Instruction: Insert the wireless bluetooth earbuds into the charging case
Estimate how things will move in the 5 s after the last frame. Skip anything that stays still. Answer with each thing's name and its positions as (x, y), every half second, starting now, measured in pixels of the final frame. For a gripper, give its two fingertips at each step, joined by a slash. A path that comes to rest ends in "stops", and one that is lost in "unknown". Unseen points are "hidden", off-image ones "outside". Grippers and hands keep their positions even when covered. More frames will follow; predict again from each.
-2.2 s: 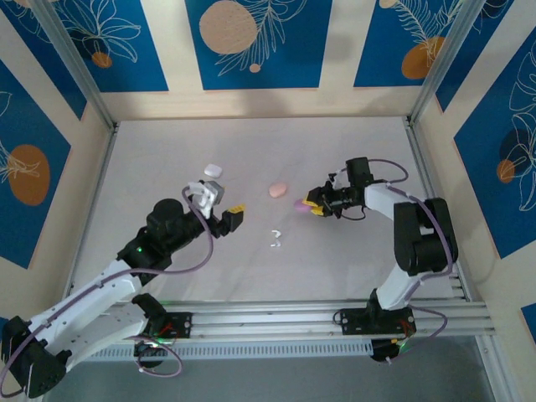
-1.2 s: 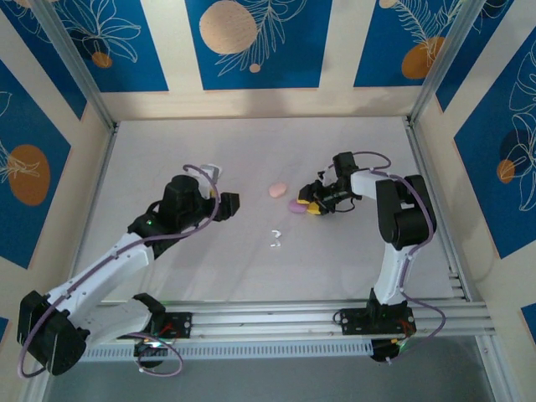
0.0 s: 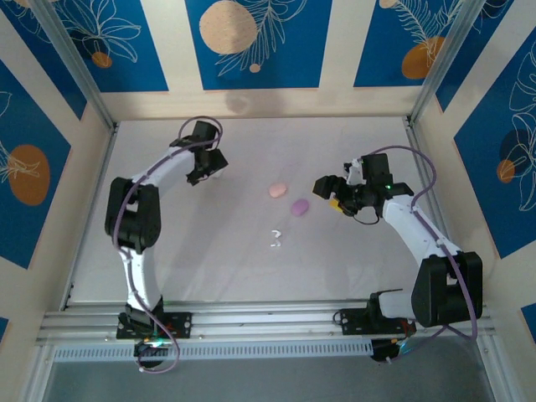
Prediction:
white charging case: (214, 171) (214, 171) (213, 172) (210, 175) hidden hidden (223, 233) (223, 233) (223, 233) hidden (240, 238)
robot's left gripper: (199, 177)/(219, 165) (205, 176)/(221, 164) (205, 179)/(217, 170) (203, 186)/(212, 181) (218, 236)/(228, 230) (218, 239)/(238, 226) (187, 227)/(210, 211) (135, 231)/(160, 211) (122, 232)/(149, 212) stops
robot's right gripper: (313, 191)/(329, 202) (310, 194)/(326, 205) (309, 195)/(325, 206) (308, 196)/(323, 207) (306, 198)/(321, 209) (301, 202)/(317, 212) (266, 212)/(285, 213) (222, 229)/(242, 220) (219, 240)/(234, 229) (228, 237)/(239, 231) (228, 246)/(246, 244)

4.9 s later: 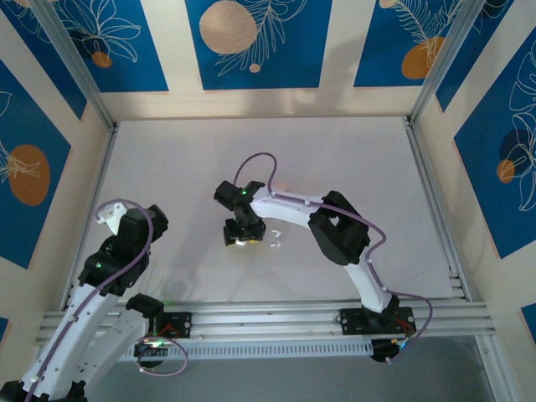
white charging case: (240, 238) hidden (240, 237) (240, 241) (240, 243) (240, 246) hidden hidden hidden hidden (250, 206)
robot's left gripper: (125, 231)/(152, 212) (125, 231)/(152, 212) (129, 228)/(157, 210) (134, 225)/(161, 208) (136, 224)/(163, 208) (136, 224)/(163, 208) (158, 212)/(181, 203) (224, 202)/(238, 208) (243, 209)/(253, 216) (247, 209)/(253, 214) (250, 209)/(253, 211)
robot's right gripper: (233, 244)/(250, 241) (216, 245)/(235, 241) (226, 216)/(241, 212) (230, 237)/(243, 233) (232, 251)/(247, 239) (238, 252)/(247, 239) (245, 243)/(251, 233) (250, 216)/(255, 203) stops

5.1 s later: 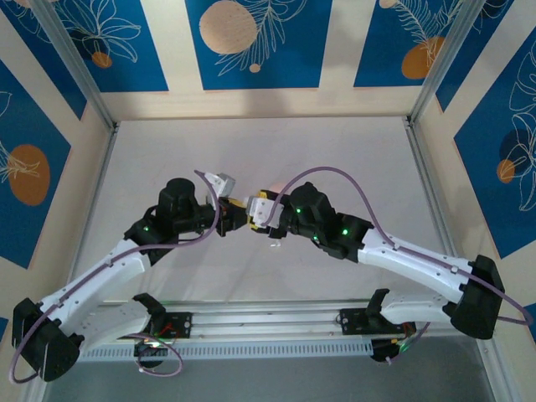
white charging case: (250, 206) (238, 203) (239, 203) (240, 201) (241, 199) (241, 199) (234, 196) (230, 197) stops
white earbud: (276, 244) (276, 244) (276, 244) (276, 244) (276, 244) (276, 244) (276, 244) (276, 244) (277, 245) (285, 253) (295, 263)
robot's left gripper: (250, 208)/(253, 211) (236, 204)/(239, 207) (238, 205)/(241, 209) (240, 200)/(243, 205) (241, 200)/(243, 205) (242, 203)/(245, 208) (235, 202)/(238, 206) (229, 203)/(233, 207) stops
robot's right gripper: (251, 217)/(256, 199) (270, 196)/(280, 177) (272, 183)/(279, 178) (262, 200)/(268, 195) (248, 201)/(255, 197) (248, 190)/(256, 185) (275, 179)/(284, 177) (275, 236)/(288, 239) (276, 242)/(287, 243) (288, 249)/(294, 250) (295, 261)/(303, 261)

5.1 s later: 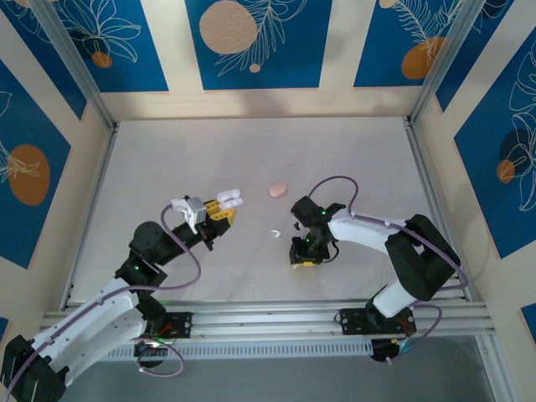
white earbud: (297, 265) (300, 256) (301, 249) (301, 252) (301, 255) (296, 254) (291, 253) (292, 249) (303, 239) (315, 230) hidden
robot's right gripper: (295, 263)/(304, 263) (303, 262)/(308, 262) (303, 247)/(305, 248) (301, 240)/(308, 242) (300, 252)/(309, 254) (301, 248)/(304, 249) (284, 251)/(288, 251) (293, 250)/(299, 252) (309, 245)/(313, 248) (318, 226)/(321, 231) (305, 230)/(311, 231)

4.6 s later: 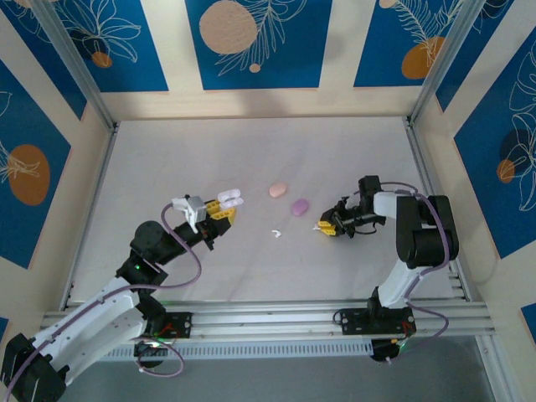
white charging case: (230, 199) (225, 197) (219, 195) (221, 196) (225, 198) (229, 199) (229, 199) (229, 199) (236, 198) (240, 197) (239, 195)
white earbud: (317, 228) hidden hidden hidden hidden (299, 238) (299, 238) (299, 236) hidden hidden hidden
robot's left gripper: (231, 204)/(234, 208) (227, 203)/(230, 207) (219, 200)/(223, 204) (226, 202)/(229, 206) (230, 205)/(233, 209) (230, 205)/(233, 209) (230, 205)/(233, 209) (230, 205)/(233, 210) (235, 202)/(239, 206) (244, 202)/(247, 207) (241, 198)/(245, 202)
robot's right gripper: (318, 224)/(321, 228) (306, 234)/(312, 234) (296, 243)/(305, 240) (293, 229)/(307, 227) (291, 232)/(302, 229) (293, 235)/(301, 232) (294, 236)/(303, 233) (296, 235)/(301, 234) (289, 195)/(295, 194) (251, 185)/(257, 185) (238, 189)/(244, 189)

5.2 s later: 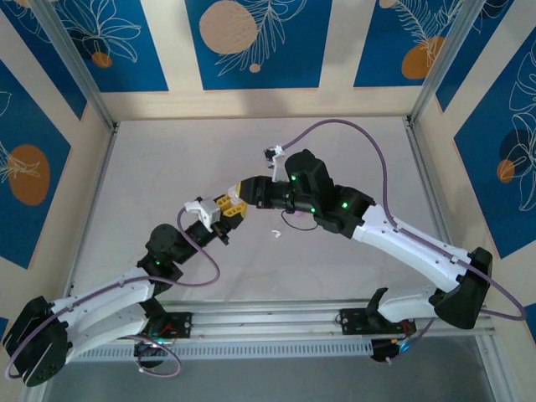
white charging case: (239, 193) (237, 195) (237, 195) (234, 193) (223, 193) (218, 195) (219, 196) stops
white earbud: hidden hidden hidden (238, 192) (229, 193) (223, 195) (226, 196) stops
white earbud: (276, 233) (276, 233) (276, 233) (276, 233) (276, 233) (276, 233) (277, 238) (277, 251) (278, 255) stops
robot's left gripper: (241, 197)/(244, 202) (239, 196)/(243, 200) (239, 198)/(243, 202) (238, 197)/(242, 201) (220, 197)/(224, 201) (219, 200)/(224, 204) stops
robot's right gripper: (237, 189)/(243, 189) (233, 191)/(239, 192) (230, 196)/(241, 195) (233, 195)/(247, 192) (285, 196)/(298, 200) (279, 234)/(290, 235) (278, 232)/(284, 233) (278, 248)/(283, 250) (280, 242)/(289, 243) (283, 245)/(290, 246) (283, 262)/(287, 263)

